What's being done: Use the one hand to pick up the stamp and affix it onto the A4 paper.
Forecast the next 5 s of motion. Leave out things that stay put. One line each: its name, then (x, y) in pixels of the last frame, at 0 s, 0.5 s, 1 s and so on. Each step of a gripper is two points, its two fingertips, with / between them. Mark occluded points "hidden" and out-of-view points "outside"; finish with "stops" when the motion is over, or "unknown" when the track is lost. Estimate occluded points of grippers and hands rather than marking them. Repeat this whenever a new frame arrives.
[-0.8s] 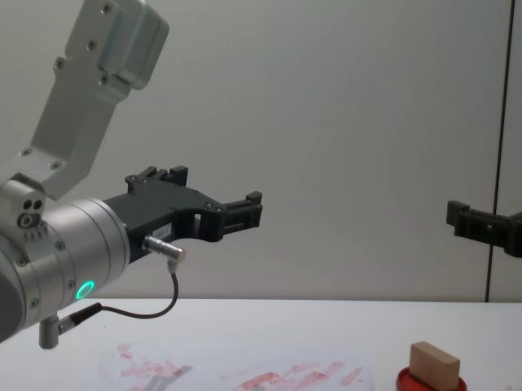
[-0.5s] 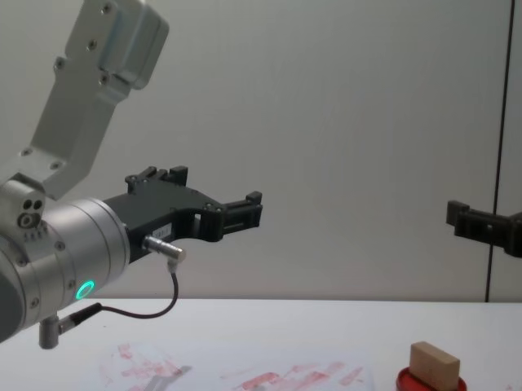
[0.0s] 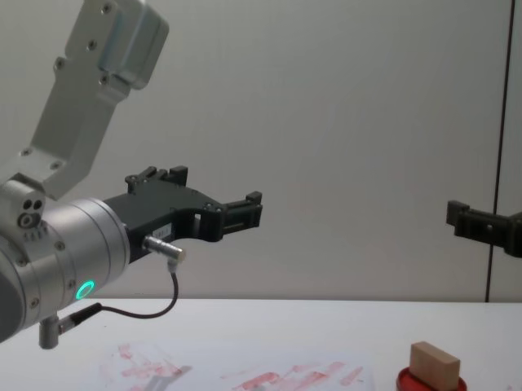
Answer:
wooden block stamp: (434, 368) (434, 368) (434, 368) (434, 368) (434, 368) (434, 368) (434, 368) (432, 368) (426, 368) (400, 342) (365, 299)
right gripper: (453, 212)/(520, 193) (453, 212)/(520, 193) (463, 244)/(520, 224) (473, 276)/(520, 255) (457, 313)/(512, 289) (423, 353)/(494, 327) (400, 363)/(467, 338) (394, 365)/(443, 346) (401, 362)/(429, 351) (383, 335)/(405, 327) (348, 292)/(371, 285)

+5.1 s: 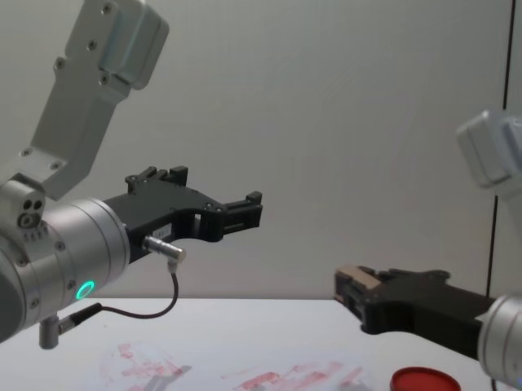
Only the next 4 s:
wooden block stamp: (358, 291) (312, 356) (286, 385) (273, 389) (317, 355) (376, 311) (414, 297) (421, 328) (428, 358)
right gripper: (341, 283)/(364, 276) (294, 350)/(318, 341) (269, 382)/(294, 375) (260, 389)/(285, 388) (304, 353)/(329, 351) (361, 306)/(386, 301) (396, 288)/(423, 280) (397, 312)/(427, 301) (398, 337)/(432, 322)

